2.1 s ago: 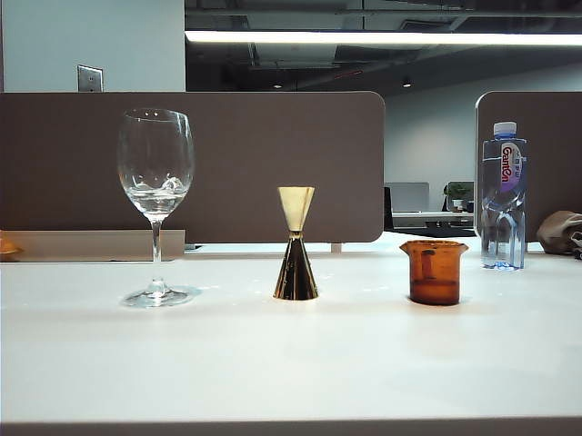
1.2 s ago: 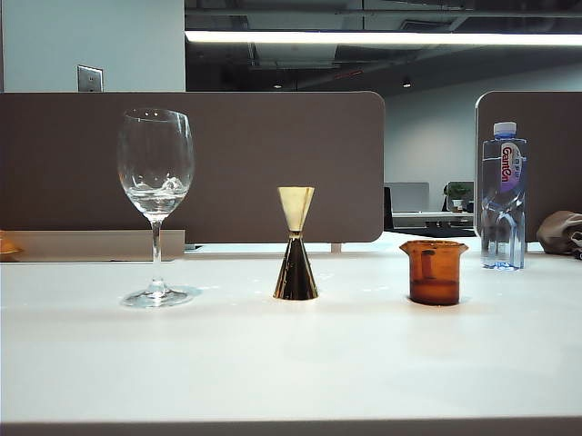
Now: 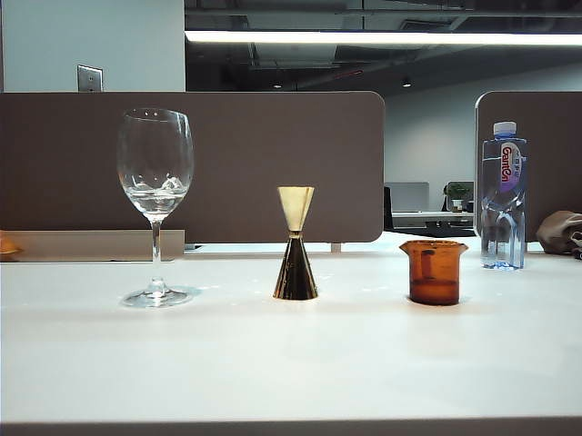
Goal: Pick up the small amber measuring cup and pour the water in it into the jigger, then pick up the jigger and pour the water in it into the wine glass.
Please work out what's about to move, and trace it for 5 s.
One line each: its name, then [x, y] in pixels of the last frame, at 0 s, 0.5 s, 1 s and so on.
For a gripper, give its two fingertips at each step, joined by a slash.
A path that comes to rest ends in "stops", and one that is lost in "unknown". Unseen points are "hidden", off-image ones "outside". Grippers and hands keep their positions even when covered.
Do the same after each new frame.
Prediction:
robot's right gripper: outside outside outside outside outside outside outside outside outside outside [540, 188]/[542, 189]

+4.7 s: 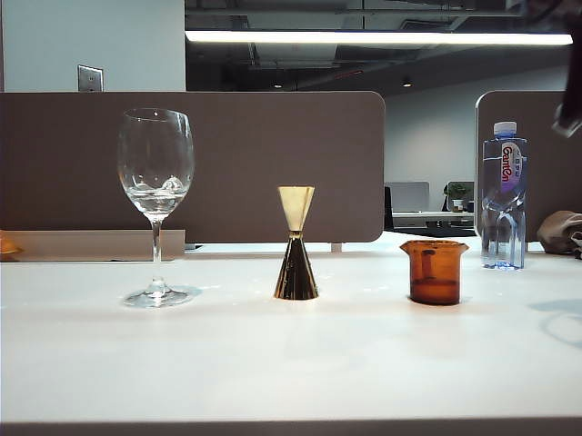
small amber measuring cup: [435, 272] [435, 272] [435, 272] [435, 272] [435, 272] [435, 272] [434, 272] [434, 272] [434, 272] [438, 267] [439, 240]
robot's right gripper: [564, 122]/[567, 123] [535, 217]/[538, 218] [502, 201]/[511, 205] [487, 218]/[503, 222] [461, 270]/[501, 271] [432, 279]/[489, 278] [402, 274]/[460, 273] [394, 286]/[451, 286] [390, 273]/[443, 274] [399, 272]/[435, 273] [401, 258]/[437, 258]

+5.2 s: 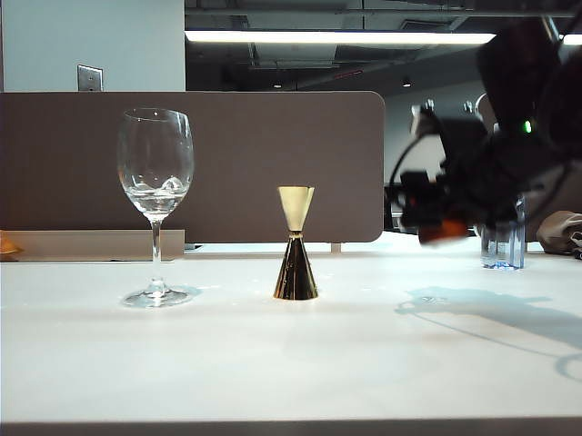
small amber measuring cup: [439, 213] [395, 139] [352, 118] [351, 120] [347, 119] [340, 118] [335, 119] [337, 119] [333, 114] [328, 112] [319, 105]
robot's right gripper: [402, 228]/[438, 226] [360, 142]/[393, 140] [324, 134]/[352, 124] [322, 142]/[346, 125] [323, 147]/[338, 122] [316, 148]/[327, 121] [319, 152]/[328, 123] [322, 152]/[328, 122] [322, 143]/[322, 111] [318, 143]/[314, 111] [307, 129]/[298, 95]

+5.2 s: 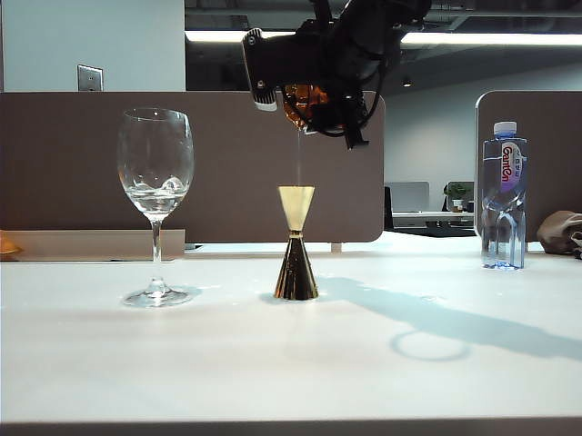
small amber measuring cup: [316, 103] [327, 109] [404, 150] [437, 190] [436, 230] [436, 261] [435, 263] [432, 270] stops
robot's right gripper: [306, 130]/[299, 96] [307, 131]/[300, 97] [373, 166]/[399, 146] [403, 187]/[437, 189] [394, 245]/[426, 248] [396, 265]/[429, 267] [396, 270]/[430, 272] [393, 276]/[435, 278] [401, 270]/[457, 273] [476, 234]/[500, 235] [529, 213]/[532, 214]

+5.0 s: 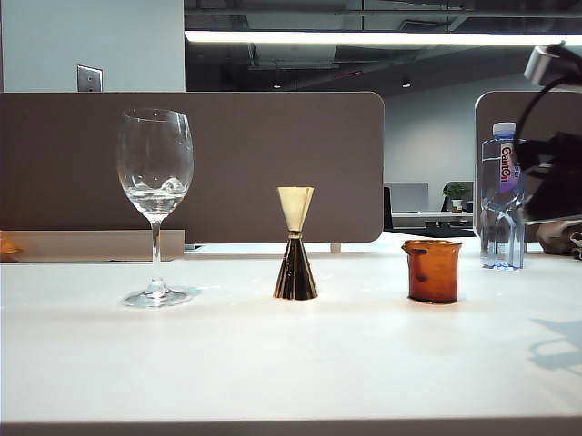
robot's right gripper: [529, 213]/[533, 214] outside outside outside outside outside outside outside outside outside [555, 80]/[558, 81]

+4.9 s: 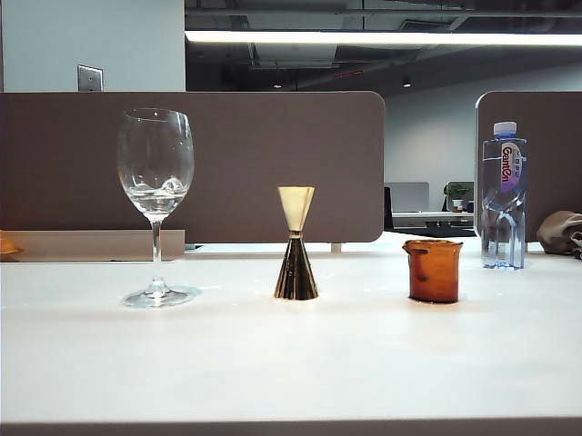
robot's right gripper: outside [462, 132]/[465, 133] [443, 131]/[446, 132] [444, 139]/[447, 140] [445, 153]/[448, 154] [404, 173]/[406, 173] [321, 212]/[343, 208] [272, 230]/[298, 226] [280, 232]/[309, 226] [271, 225]/[300, 220] [273, 240]/[299, 237]

